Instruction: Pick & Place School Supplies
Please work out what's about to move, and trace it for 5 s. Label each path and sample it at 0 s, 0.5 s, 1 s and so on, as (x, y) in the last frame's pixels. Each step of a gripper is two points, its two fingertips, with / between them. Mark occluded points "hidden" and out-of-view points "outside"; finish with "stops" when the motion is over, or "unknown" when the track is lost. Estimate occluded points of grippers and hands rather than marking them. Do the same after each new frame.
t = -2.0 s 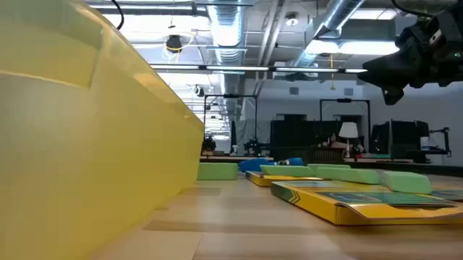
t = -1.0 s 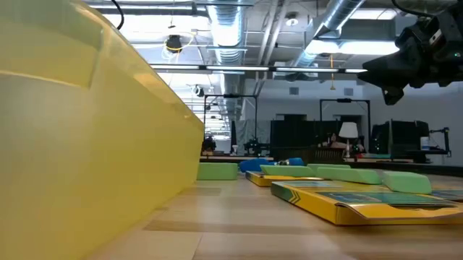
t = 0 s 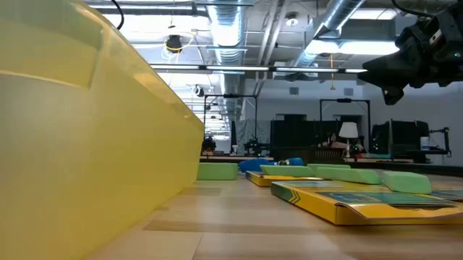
robot's left gripper: (120, 49)/(114, 42) (120, 49)/(114, 42) (115, 13)/(108, 5) outside (116, 0)/outside (131, 20)/(127, 9) (137, 7)/outside outside (221, 78)/(223, 71) (208, 122)/(215, 115) (210, 133)/(218, 126)
robot's right gripper: (361, 70)/(357, 78) (361, 70)/(357, 78) (361, 70)/(357, 78) (361, 70)/(357, 78) (360, 39)/(356, 47) outside outside outside outside/(319, 8) outside outside

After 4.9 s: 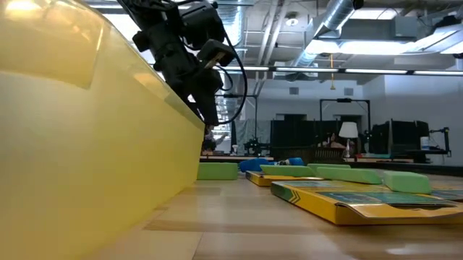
blue hole punch with metal jaws: (258, 165) (258, 165) (259, 165) (261, 165) (262, 163) (256, 148) (264, 105) (279, 83) (298, 84) (302, 98) (306, 106)
robot's left gripper: (208, 133)/(217, 126) (219, 140)/(229, 133) (220, 163)/(230, 156) (218, 170)/(229, 164) (229, 182)/(240, 176) (239, 174)/(242, 172) (256, 108)/(257, 106) (277, 74)/(278, 72) (300, 98)/(301, 96) (299, 107)/(300, 106) (304, 114)/(305, 113)

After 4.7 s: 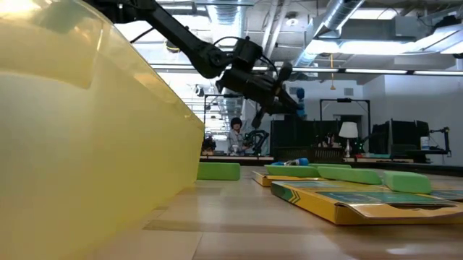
blue hole punch with metal jaws: (301, 103) (309, 108) (317, 113) (332, 132) (353, 166) (352, 166) (352, 166) (352, 166) (352, 166) (352, 166) (356, 163)
black plastic basket: (307, 157) (307, 157) (307, 157) (312, 154) (320, 148) stops
robot's left gripper: (301, 109)/(301, 109) (314, 114)/(315, 113) (316, 121)/(317, 120) (315, 123)/(319, 115) (314, 93)/(318, 84) (291, 59)/(295, 52) (280, 69)/(285, 61) (233, 19)/(236, 12) (192, 39)/(196, 32) (183, 47)/(188, 38) (184, 46)/(188, 37)
robot's right gripper: outside outside outside outside outside outside (336, 62)/(341, 65) (322, 100)/(330, 105) (313, 117)/(321, 122) (315, 125)/(323, 129) (303, 132)/(308, 136)

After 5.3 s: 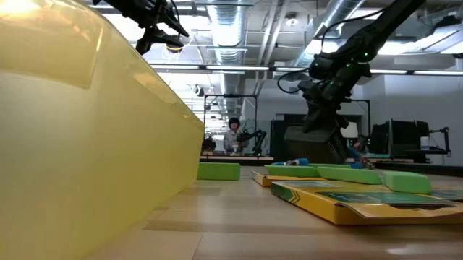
black plastic basket: (315, 147) (316, 150) (312, 153) (308, 155) (305, 157) stops
robot's left gripper: (184, 46)/(188, 37) (184, 46)/(188, 38) (184, 46)/(188, 37) (182, 55)/(186, 47) (188, 51)/(191, 43) stops
robot's right gripper: (303, 132)/(303, 132) (301, 145)/(301, 145) (288, 147)/(291, 149) (283, 137)/(293, 147) (306, 124)/(318, 131) (328, 148)/(341, 151) (330, 158)/(343, 160) (332, 159)/(345, 161) (328, 162)/(342, 165) (335, 167)/(349, 170) (324, 163)/(339, 167)

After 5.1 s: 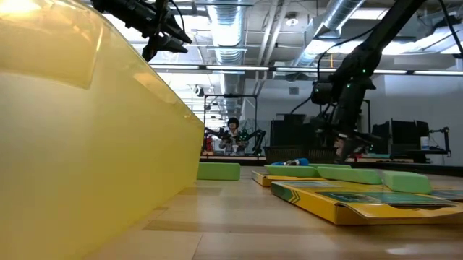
blue hole punch with metal jaws: hidden hidden hidden (331, 155) (322, 136) (307, 123) (302, 130) (301, 140) hidden hidden hidden
robot's left gripper: (188, 51)/(191, 43) (186, 52)/(189, 45) (183, 61)/(186, 53) (182, 67)/(185, 59) (186, 61)/(189, 53) (187, 60)/(190, 52) (187, 59)/(190, 51) (188, 58)/(191, 50) (187, 59)/(190, 51) (187, 57)/(190, 49) (200, 66)/(201, 57)
robot's right gripper: (323, 161)/(337, 165) (333, 163)/(344, 166) (333, 170)/(343, 172) (332, 165)/(334, 165) (335, 136)/(337, 137) (318, 131)/(319, 132) (315, 143)/(316, 143) (315, 149)/(317, 149) (308, 146)/(321, 151) (291, 104)/(301, 111) (298, 63)/(308, 73)

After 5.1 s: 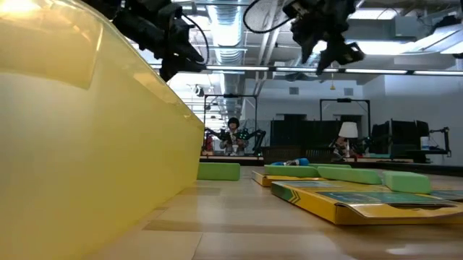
blue hole punch with metal jaws: (290, 164) (290, 164) (290, 164) (286, 165) (280, 165) (280, 163) (282, 158) (277, 150) (278, 132) (297, 118) (305, 124)
robot's left gripper: (202, 70)/(203, 62) (206, 86)/(208, 78) (205, 86)/(207, 78) (202, 91)/(203, 83) (195, 101)/(197, 93) stops
robot's right gripper: (306, 66)/(318, 76) (306, 120)/(328, 131) (305, 137)/(324, 145) (283, 160)/(301, 169) (284, 161)/(295, 167) (281, 159)/(297, 168) (281, 177)/(294, 183) (283, 176)/(286, 178) (262, 127)/(264, 129) (304, 124)/(305, 125) (299, 132)/(301, 134)

